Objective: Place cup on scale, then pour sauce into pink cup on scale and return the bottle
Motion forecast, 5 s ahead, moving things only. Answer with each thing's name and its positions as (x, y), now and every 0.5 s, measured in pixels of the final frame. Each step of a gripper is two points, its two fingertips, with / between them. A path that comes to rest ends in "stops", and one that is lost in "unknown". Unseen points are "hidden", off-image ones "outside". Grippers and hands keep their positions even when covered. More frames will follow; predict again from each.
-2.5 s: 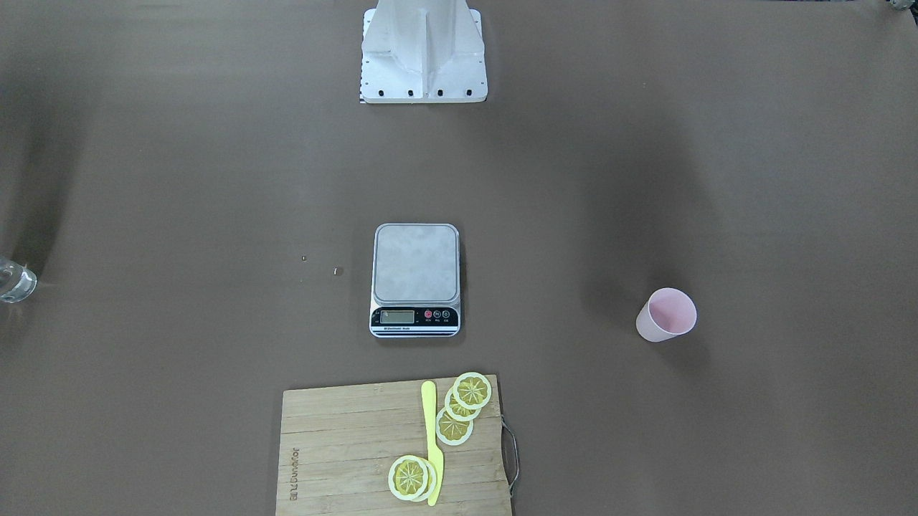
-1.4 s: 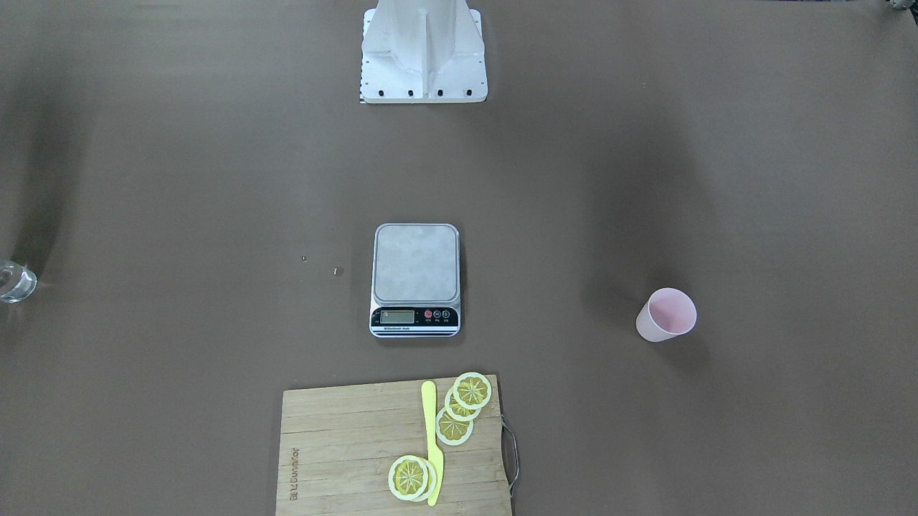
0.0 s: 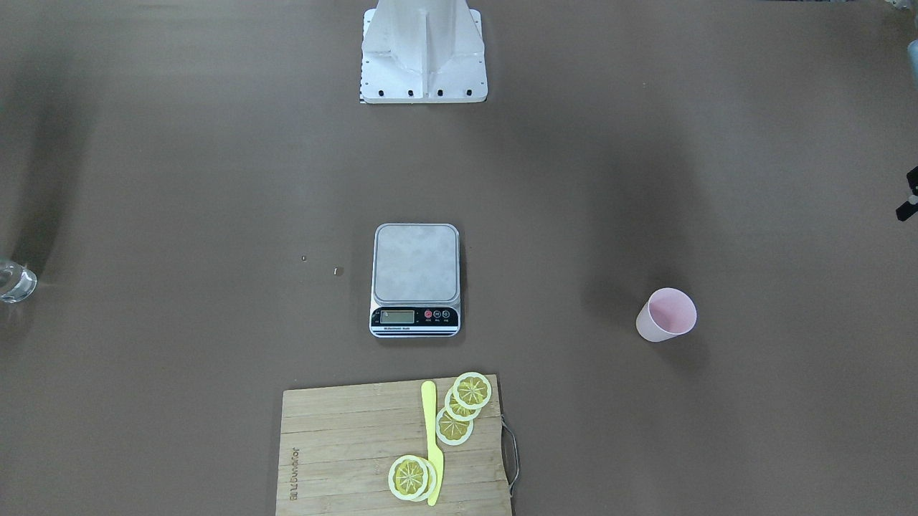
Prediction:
pink plastic cup: (666, 315) (666, 315) (666, 315) (666, 315) (666, 315) (666, 315) (662, 313) (648, 304) (634, 295) (572, 279) (492, 261)
robot's left gripper: outside/(908, 215) (868, 264)/(808, 243) (792, 304)/(735, 290) (744, 331)/(694, 321) (729, 333)/(682, 322) (726, 329)/(683, 319) (701, 323)/(673, 315) (683, 317)/(681, 317) (657, 299)/(656, 299) (545, 254)/(544, 254) (453, 235)/(451, 235)

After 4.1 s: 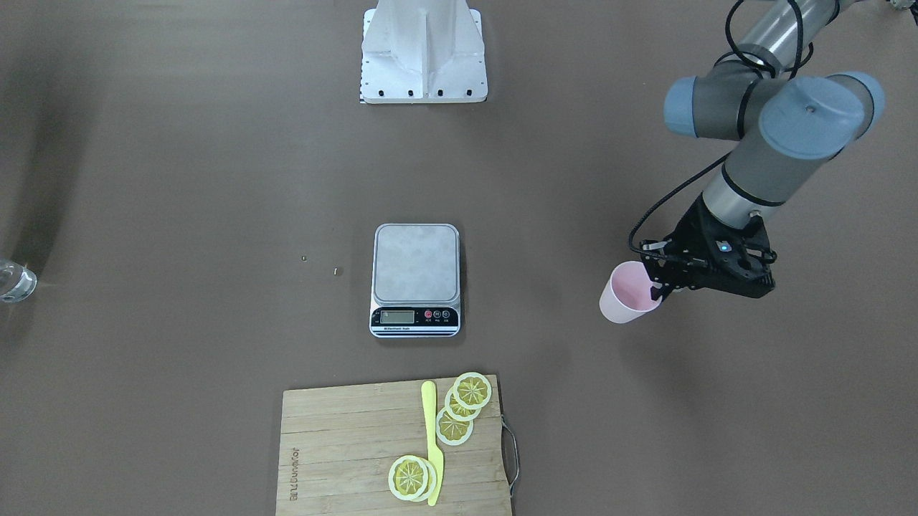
pink plastic cup: (630, 292) (550, 274) (471, 256) (412, 243) stops
robot's left gripper: (637, 287)/(636, 287) (515, 244)/(514, 243) (440, 238)/(439, 237) (432, 241)/(430, 241) (431, 247)/(430, 247) (429, 250)/(424, 249) (446, 247)/(400, 242) (515, 251)/(455, 242) (697, 267)/(630, 247) (914, 268)/(838, 247) outside

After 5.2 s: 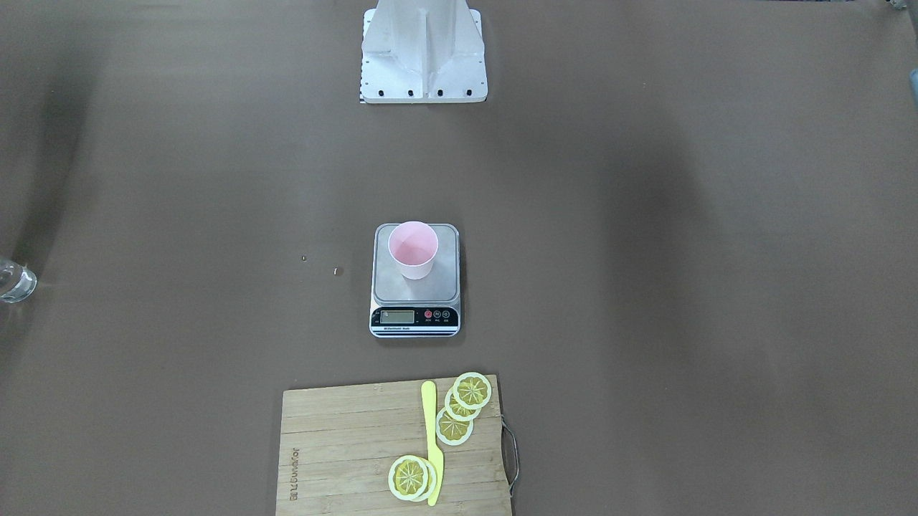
robot's right gripper: outside outside outside (1, 216)/outside (10, 220)/outside (16, 228)/outside (18, 234)/outside (26, 245)/outside (35, 254)/outside (43, 262)/outside (38, 264)/outside

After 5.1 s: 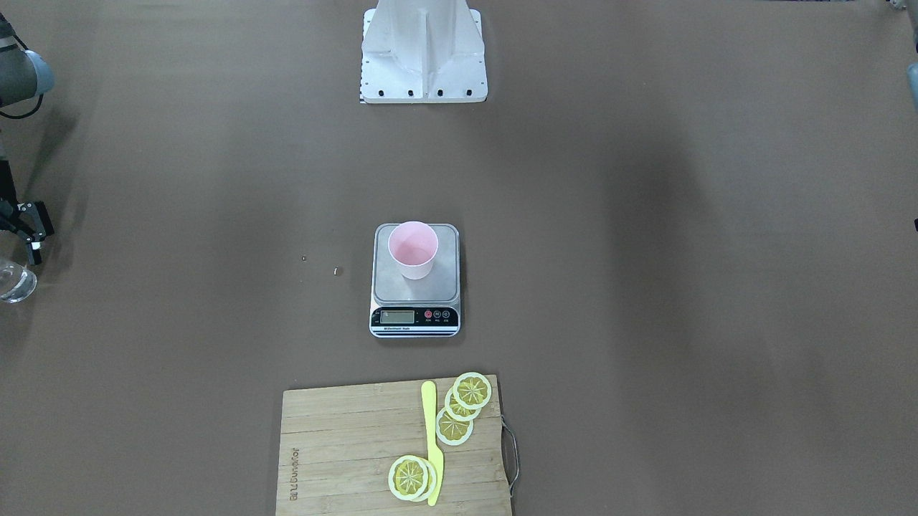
clear glass bottle with metal spout: (7, 277) (7, 277) (7, 277) (7, 277) (7, 277) (7, 277) (12, 275) (22, 272) (35, 268) (70, 261) (152, 255)
robot's right gripper: (37, 264)/outside (31, 266)/outside (31, 271)/outside (30, 277)/outside (22, 281)/outside (19, 281)/outside (22, 277)/outside (43, 282)/outside (67, 282)/(20, 287) (107, 287)/(56, 289) (177, 279)/(126, 278)

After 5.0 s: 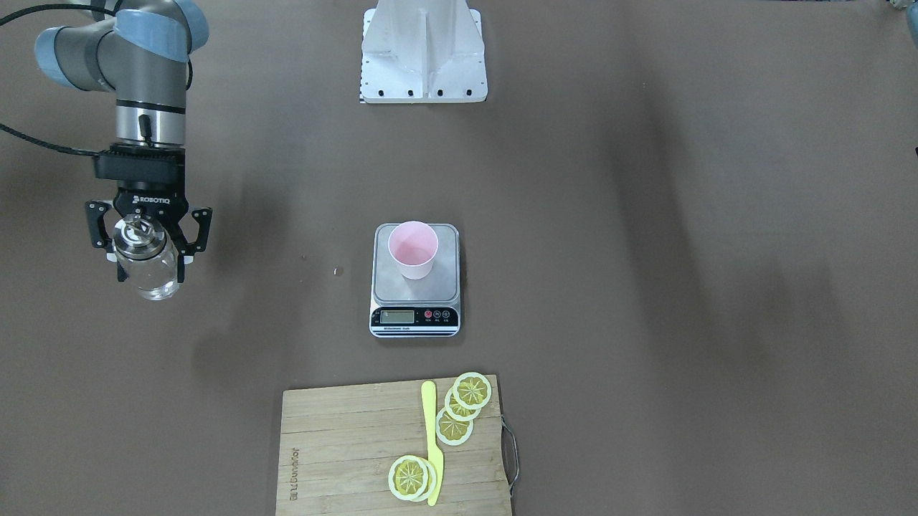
clear glass bottle with metal spout: (146, 257) (210, 240) (242, 224) (261, 212) (272, 210) (282, 214) (292, 219) (290, 219) (287, 218) (293, 219) (299, 219)
robot's right gripper: (172, 281)/(120, 280) (224, 264)/(175, 259) (245, 250)/(200, 241) (260, 234)/(219, 223) (265, 229)/(227, 216) (268, 233)/(236, 218) (275, 235)/(247, 220) (272, 236)/(247, 220) (266, 231)/(243, 215) (267, 232)/(246, 217) (283, 233)/(265, 219)

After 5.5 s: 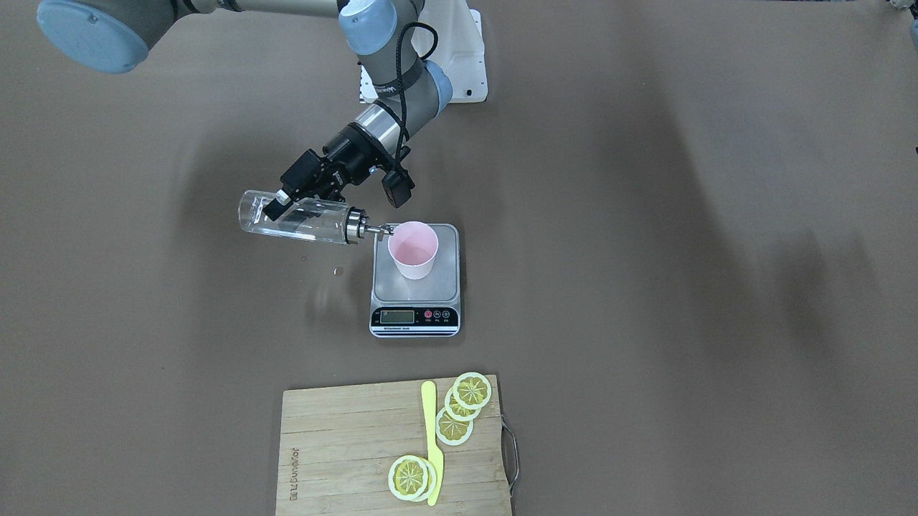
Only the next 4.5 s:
clear glass bottle with metal spout: (306, 219) (304, 215) (302, 210) (300, 206) (297, 202) (298, 201) (299, 201) (304, 205) (316, 212) (327, 219)
robot's right gripper: (280, 230)/(264, 216) (276, 225)/(262, 210) (273, 221)/(259, 206) (270, 217)/(258, 202) (267, 213)/(255, 197) (267, 212)/(256, 195) (268, 213)/(256, 196) (273, 216)/(259, 199) (285, 226)/(269, 210) (307, 233)/(285, 218)

